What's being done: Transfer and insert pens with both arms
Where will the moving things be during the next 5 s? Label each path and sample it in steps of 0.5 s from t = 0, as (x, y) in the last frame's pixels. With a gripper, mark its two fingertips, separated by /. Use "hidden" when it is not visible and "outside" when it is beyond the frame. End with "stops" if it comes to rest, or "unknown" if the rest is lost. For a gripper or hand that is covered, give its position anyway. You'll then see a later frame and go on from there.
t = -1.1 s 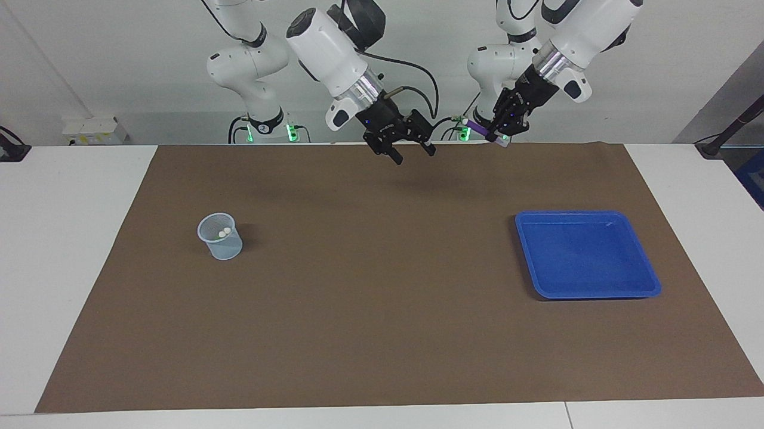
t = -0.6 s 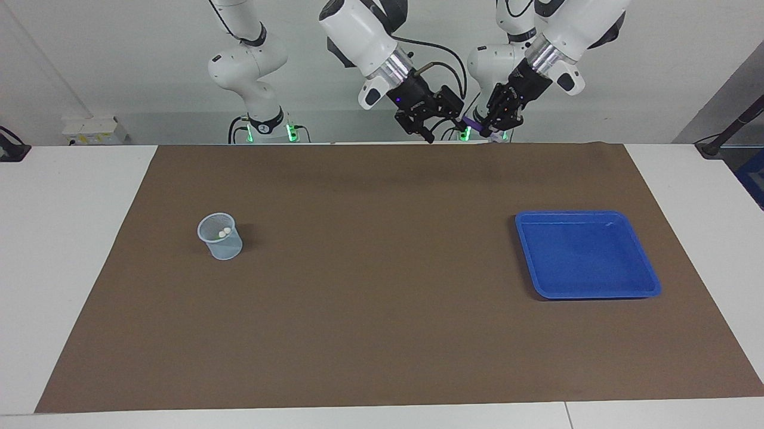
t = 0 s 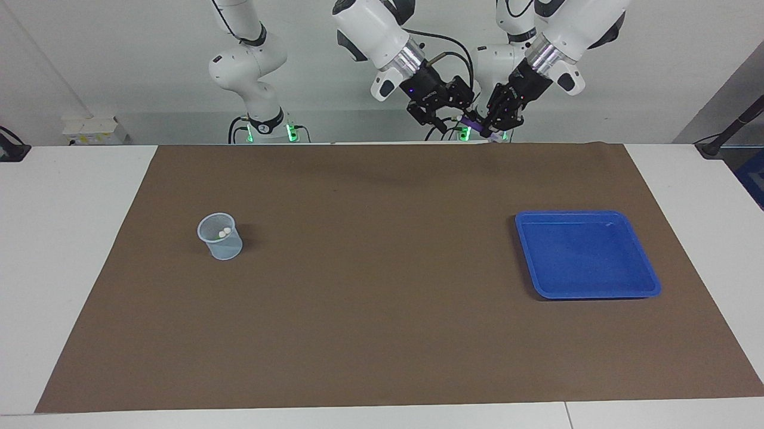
purple pen: (480, 129) (480, 129) (479, 129) (479, 130) (475, 134) (417, 170) (322, 187) (235, 190) (212, 203) (217, 219) (224, 235)
robot's left gripper: (483, 136)/(482, 131) (483, 136)/(482, 131) (483, 136)/(481, 132) (482, 137)/(480, 132) (492, 144)/(483, 124) (497, 144)/(488, 122) (526, 144)/(536, 131) (556, 140)/(584, 134) (581, 142)/(613, 135) (589, 144)/(623, 135) (594, 149)/(629, 142)
robot's right gripper: (446, 131)/(475, 119) (455, 131)/(472, 124) (462, 128)/(471, 124) (465, 127)/(471, 124) (462, 131)/(468, 128) (406, 169)/(412, 166) (322, 188)/(329, 186) (223, 192)/(231, 189) (209, 206)/(216, 203) (213, 217)/(220, 213) (206, 219)/(232, 206)

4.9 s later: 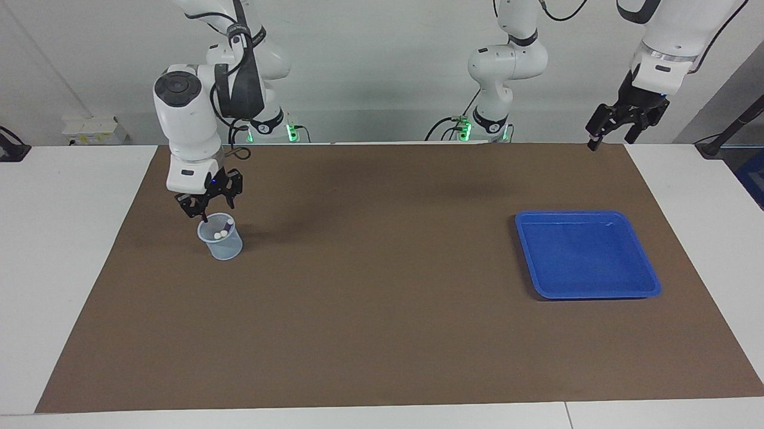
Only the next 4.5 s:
robot's left gripper: (594, 147)/(628, 140) (590, 160)/(625, 154) (575, 173)/(611, 167) (568, 176)/(606, 172) (570, 167)/(610, 163) stops
robot's right gripper: (207, 220)/(230, 208) (207, 194)/(242, 176) (205, 185)/(241, 166) (217, 182)/(256, 167) (221, 188)/(262, 177) (219, 188)/(261, 177) (219, 188)/(261, 177) (218, 187)/(259, 176) (207, 183)/(249, 173) (206, 182)/(247, 173)

